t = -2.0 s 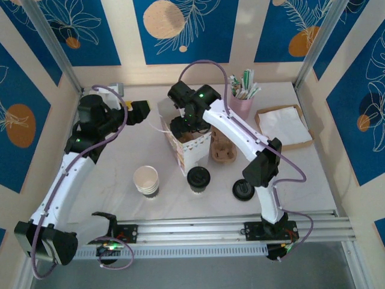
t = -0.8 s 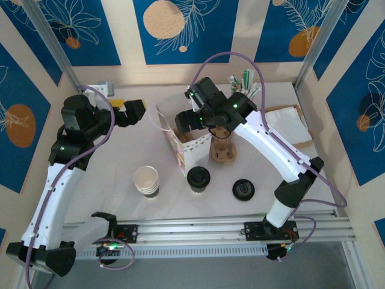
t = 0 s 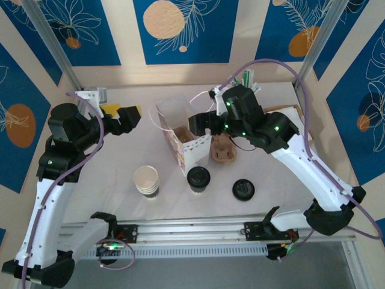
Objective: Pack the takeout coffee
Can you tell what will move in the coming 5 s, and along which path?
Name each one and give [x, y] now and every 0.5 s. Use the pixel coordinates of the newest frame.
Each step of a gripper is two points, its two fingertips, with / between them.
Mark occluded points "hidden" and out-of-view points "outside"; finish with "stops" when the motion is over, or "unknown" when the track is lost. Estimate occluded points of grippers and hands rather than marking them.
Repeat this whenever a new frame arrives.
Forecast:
robot's left gripper: [119, 105]/[138, 106] [116, 120]/[135, 120] [114, 141]/[132, 139] [124, 156]/[141, 152] [138, 146]/[148, 143] [148, 135]/[152, 133] [155, 124]/[159, 122] [158, 115]/[161, 113] [141, 119]/[150, 114] [137, 145]/[149, 144] [138, 160]/[154, 161]
robot's right gripper: [192, 121]/[215, 115] [213, 128]/[236, 123] [233, 147]/[256, 143] [225, 158]/[248, 157] [221, 156]/[240, 157] [223, 144]/[231, 145] [209, 141]/[216, 143] [206, 139]/[213, 141] [217, 145]/[229, 147] [208, 174]/[221, 169] [198, 184]/[215, 174]

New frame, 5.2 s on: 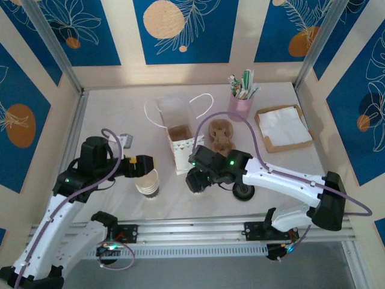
black lidded coffee cup: [198, 179] [198, 179] [198, 179] [204, 181] [213, 184] [221, 187] [224, 187] stops
robot's right gripper: [193, 182]/[211, 171] [191, 182]/[210, 169] [192, 179]/[209, 169] [191, 180]/[207, 171] [198, 180]/[213, 172] [215, 183]/[231, 178] [218, 186]/[237, 181] stops

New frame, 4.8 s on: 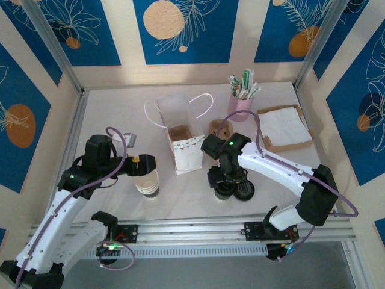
patterned paper bag: [180, 133] [180, 133] [180, 133] [180, 133] [180, 133] [180, 133] [180, 133] [180, 133] [183, 137] [186, 142] [193, 151]
black lidded coffee cup: [224, 187] [224, 187] [224, 187] [224, 187] [225, 186] [228, 182] [233, 173] [232, 163] [225, 148] [217, 137] [209, 138]
brown pulp cup carrier: [183, 147] [183, 147] [183, 147] [183, 147] [183, 147] [183, 147] [183, 147] [183, 147] [186, 150] [189, 154] [195, 161]
robot's left gripper: [140, 160]/[157, 161] [141, 160]/[157, 161] [141, 159]/[157, 161] [141, 159]/[157, 161] [141, 159]/[157, 160] [133, 152]/[152, 151] [125, 126]/[141, 119] [145, 108]/[157, 102] [161, 107]/[172, 103] [167, 120]/[177, 117] [176, 123]/[186, 121]
robot's right gripper: [217, 185]/[235, 181] [217, 184]/[237, 180] [218, 186]/[237, 182] [218, 187]/[236, 183] [219, 187]/[234, 184] [223, 183]/[239, 180] [234, 175]/[249, 172] [238, 168]/[252, 162] [236, 156]/[249, 151] [223, 139]/[237, 136] [212, 141]/[228, 138]

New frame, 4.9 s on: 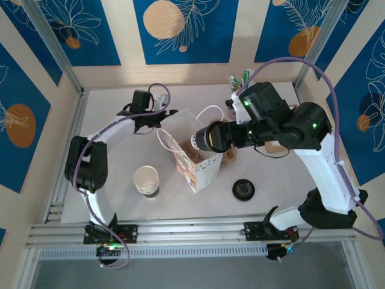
black lidded coffee cup: [211, 138] [200, 140] [201, 145] [201, 150] [200, 154] [200, 158] [201, 161] [201, 162] [200, 163] stops
robot's left gripper: [175, 122]/[184, 119] [178, 123]/[188, 120] [157, 117]/[167, 112] [148, 129]/[159, 124] [147, 139]/[158, 134] [156, 142]/[167, 138] [157, 138]/[168, 134] [152, 133]/[164, 129] stops
robot's right gripper: [214, 140]/[229, 137] [200, 141]/[216, 137] [198, 145]/[215, 141] [197, 151]/[213, 145] [194, 155]/[210, 148] [196, 161]/[210, 154] [197, 164]/[212, 157] stops

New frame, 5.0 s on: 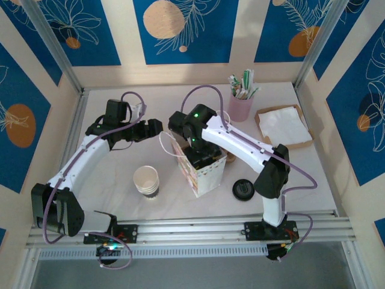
robot's left gripper: [152, 133]/[163, 129] [151, 132]/[163, 127] [143, 129]/[158, 125] [138, 132]/[154, 128] [137, 133]/[154, 129] stops

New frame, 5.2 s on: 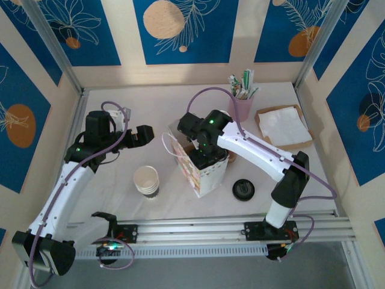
robot's left gripper: [136, 135]/[153, 131] [136, 135]/[153, 132] [136, 135]/[153, 132] [136, 135]/[153, 132] [136, 135]/[153, 132] [136, 136]/[153, 132] [136, 136]/[153, 132] [136, 134]/[152, 131] [131, 124]/[147, 125] [138, 123]/[154, 126] [144, 125]/[160, 129]

